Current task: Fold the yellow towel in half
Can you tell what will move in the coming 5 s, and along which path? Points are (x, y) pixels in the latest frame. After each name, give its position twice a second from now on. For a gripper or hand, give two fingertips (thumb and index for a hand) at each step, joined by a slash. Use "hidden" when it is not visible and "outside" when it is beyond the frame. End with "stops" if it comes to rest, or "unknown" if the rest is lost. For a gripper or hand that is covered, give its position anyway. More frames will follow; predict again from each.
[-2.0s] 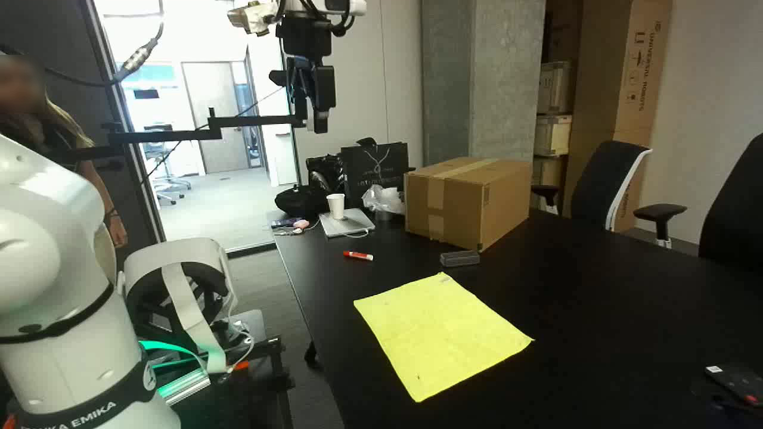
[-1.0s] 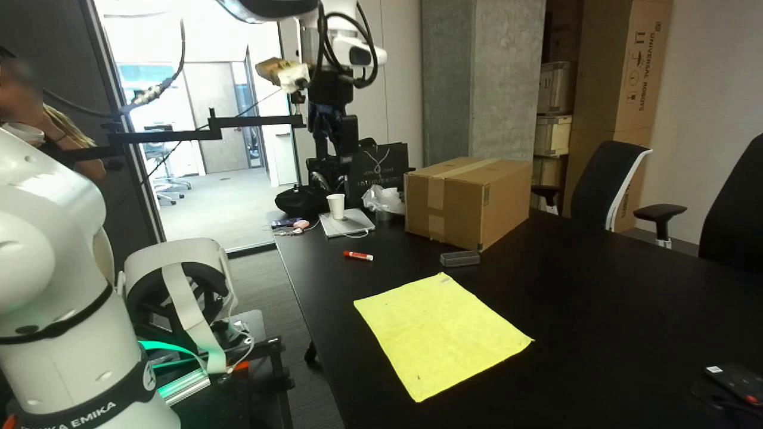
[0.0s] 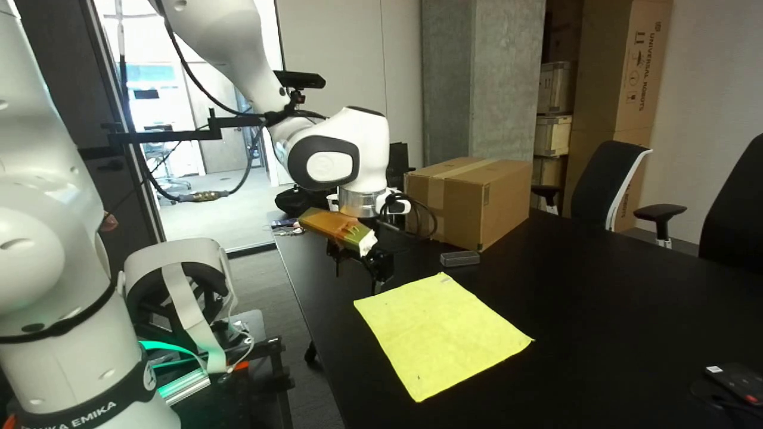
gripper: (375, 292)/(342, 277) (408, 322)/(375, 305) (429, 363)/(400, 340) (427, 379)/(404, 352) (421, 395)/(401, 364) (421, 406)/(403, 372) (430, 411)/(414, 375) (428, 397)/(412, 362) (423, 397)/(410, 366) (422, 387)/(417, 377) (412, 383)/(411, 381)

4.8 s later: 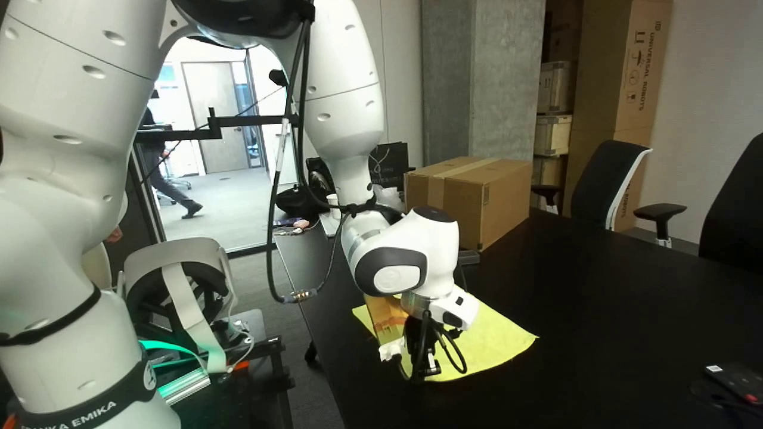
yellow towel: (441, 332) (442, 332) (452, 328) (462, 324) (465, 325) stops
human hand on the left: outside outside outside outside outside outside (125, 219)/(120, 228) (123, 222)/(119, 231) (122, 225)/(119, 234) (123, 227)/(122, 241) (125, 228)/(122, 249)
human hand on the right: (118, 234)/(112, 241) (118, 233)/(113, 241) (121, 231)/(123, 239) (123, 229)/(132, 237) outside outside outside outside outside outside outside
gripper: (418, 382)/(418, 380) (410, 372)/(409, 371) (441, 322)/(440, 321) (470, 305)/(469, 303) (494, 323)/(493, 322) (507, 317)/(497, 309) (473, 293)/(450, 280) (416, 283)/(390, 272) (409, 294)/(377, 286) (416, 302)/(382, 299) (415, 297)/(382, 297)

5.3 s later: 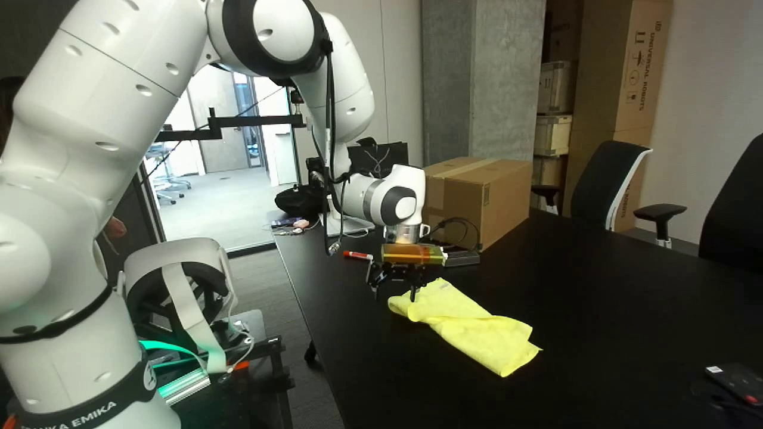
human hand on the left: (125, 228)/(119, 251) (125, 228)/(121, 249) (125, 228)/(122, 249) (126, 228)/(122, 248) (127, 227)/(123, 245) (128, 226)/(124, 236) (130, 225)/(125, 235) (132, 225)/(127, 235) (133, 225)/(127, 235) (130, 224)/(124, 234) outside
human hand on the right: outside outside outside outside outside (140, 187)/(147, 194) (162, 198)/(172, 202) (174, 191)/(181, 194) (176, 191)/(184, 193) (160, 200)/(170, 201) (126, 231)/(133, 235)
gripper: (412, 300)/(379, 300) (406, 307)/(374, 306) (403, 306)/(376, 306) (396, 304)/(387, 304) (396, 296)/(395, 296) (406, 285)/(406, 285) (421, 270)/(421, 270) (430, 265)/(430, 265) (441, 250)/(440, 250) (460, 258)/(443, 260) (470, 261)/(441, 260)

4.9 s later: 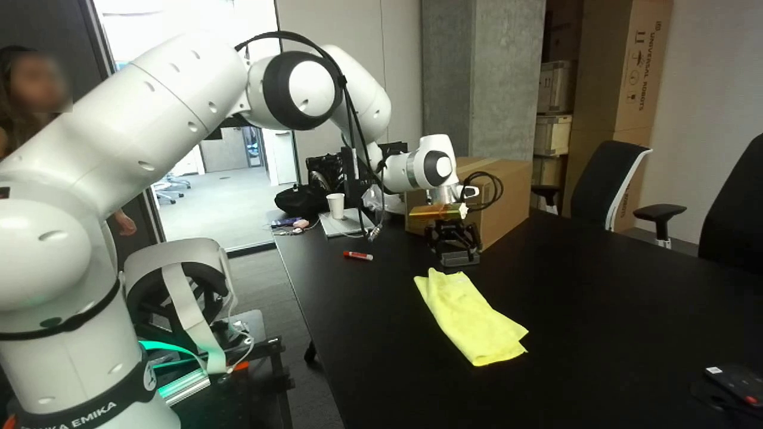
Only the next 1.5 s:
human hand on the right: (124, 231)/(131, 235) (135, 232)/(143, 236) stops
gripper: (472, 261)/(443, 261) (439, 248)/(413, 241) (414, 229)/(398, 219) (380, 235)/(371, 223)

